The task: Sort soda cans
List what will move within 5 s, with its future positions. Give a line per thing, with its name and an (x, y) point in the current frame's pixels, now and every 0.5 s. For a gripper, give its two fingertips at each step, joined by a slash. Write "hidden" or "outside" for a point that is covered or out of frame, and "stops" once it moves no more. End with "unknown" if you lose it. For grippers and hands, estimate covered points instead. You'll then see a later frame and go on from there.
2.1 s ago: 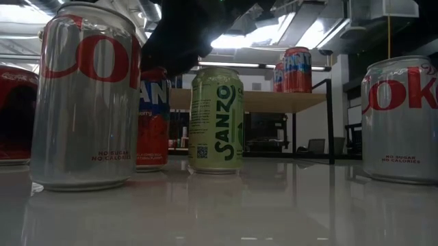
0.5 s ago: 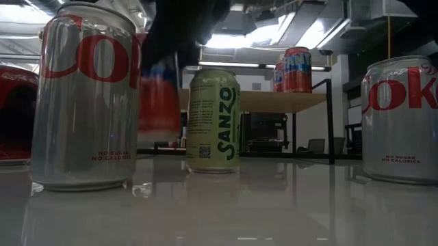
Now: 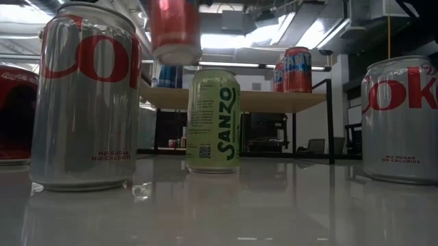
red Fanta can: (175, 15) (240, 2) (289, 12) (322, 40) (311, 55) (309, 60) (309, 60) (307, 60) (307, 63) (306, 66) (306, 67)
robot's left gripper: outside outside (113, 3)/outside (115, 8)/(112, 1) stops
robot's right gripper: outside/(168, 15) outside (280, 2)/(280, 12) (311, 30)/(315, 39) (301, 45)/(305, 53) (300, 53)/(303, 58) (301, 53)/(303, 58) (298, 52)/(301, 57) (297, 57)/(300, 62) (298, 62)/(300, 66) (297, 63)/(300, 67)

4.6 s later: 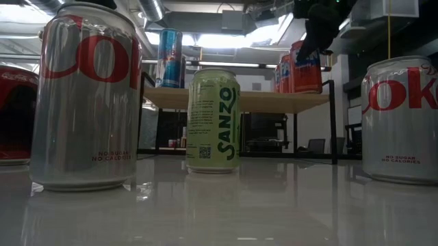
robot's left gripper: (115, 8)/(112, 1) (115, 8)/(112, 1) (115, 8)/(112, 1) (115, 8)/(112, 1) (115, 8)/(111, 0) (116, 5)/outside outside outside (169, 19)/outside stops
robot's right gripper: (297, 63)/(300, 67) (297, 63)/(300, 67) (298, 64)/(301, 69) (300, 61)/(303, 66) (306, 39)/(308, 48) outside/(309, 18) outside outside outside outside/(434, 34) outside

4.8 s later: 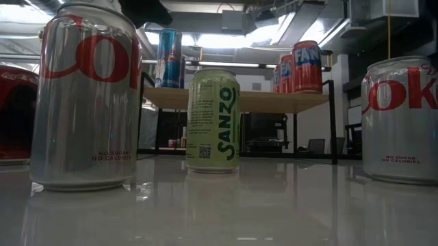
blue and silver Red Bull can: hidden hidden hidden hidden hidden hidden (337, 58) (313, 64) (308, 94) (316, 116) (316, 120)
robot's left gripper: (169, 21)/outside (169, 22)/outside (169, 22)/outside (169, 22)/outside (169, 22)/outside (169, 22)/outside (172, 23)/outside (193, 2)/outside (205, 1)/outside (221, 40)/(228, 19) (222, 48)/(229, 29)
robot's right gripper: outside outside outside outside outside outside (380, 55)/(363, 64) (316, 34)/(295, 44) (328, 83)/(301, 87) (327, 105)/(300, 107) (326, 105)/(299, 107)

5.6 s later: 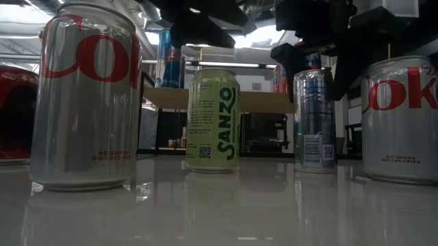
green Sanzo can: (214, 121) (214, 121) (214, 121) (214, 121) (211, 120) (209, 120) (202, 119) (197, 119) stops
robot's left gripper: (235, 44)/(245, 24) (266, 33)/(281, 13) (274, 58)/(280, 53) (281, 68)/(281, 68) (286, 88)/(286, 88) (290, 86)/(290, 86) (294, 82)/(294, 82) (298, 75)/(298, 75) (291, 73)/(291, 73) (292, 80)/(292, 80) (295, 76)/(295, 76)
robot's right gripper: (332, 104)/(293, 105) (357, 71)/(320, 83) (365, 80)/(332, 82) (343, 88)/(317, 87) (336, 89)/(312, 88) (331, 91)/(310, 86) (334, 93)/(312, 87) (330, 92)/(310, 86) (340, 94)/(316, 90) (337, 91)/(313, 88) (336, 89)/(312, 88)

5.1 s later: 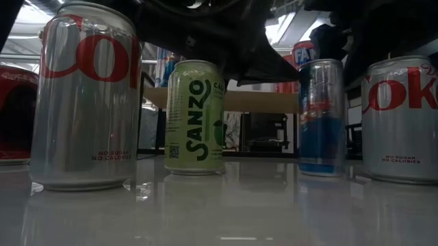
robot's left gripper: (296, 75)/(296, 75) (300, 67)/(300, 67) (292, 54)/(292, 54) (291, 66)/(291, 66) (296, 63)/(296, 63) (299, 54)/(299, 54) (287, 14)/(287, 14) outside (133, 14)/(133, 14) (129, 24)/(128, 24) (128, 24)/(128, 24)
robot's right gripper: (336, 89)/(312, 88) (328, 88)/(307, 85) (339, 86)/(315, 83) (342, 78)/(314, 82) (335, 78)/(309, 81) (327, 78)/(305, 79) (324, 49)/(302, 58) (335, 10)/(301, 43) (334, 48)/(300, 68) (332, 61)/(302, 76) (331, 82)/(304, 91)

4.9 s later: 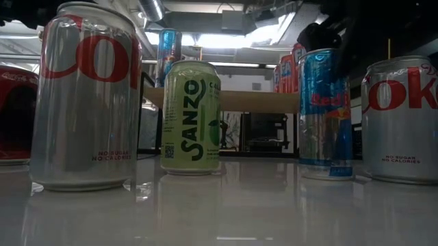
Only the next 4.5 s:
blue and silver Red Bull can: (326, 115) (312, 100) (237, 42) (233, 48) (232, 54) (237, 60) (236, 60) (231, 60) (222, 60) (217, 61)
robot's left gripper: (128, 25)/(128, 25) (128, 25)/(128, 25) (128, 25)/(128, 25) (145, 39)/(145, 39) (165, 50)/(165, 50) (172, 50)/(172, 50) stops
robot's right gripper: (334, 82)/(304, 92) (308, 66)/(293, 77) (237, 13)/(236, 28) (224, 17)/(227, 27) (230, 32)/(233, 40) (235, 42)/(237, 50) (233, 43)/(236, 50) (233, 44)/(236, 53) (234, 45)/(237, 54) (228, 71)/(232, 76)

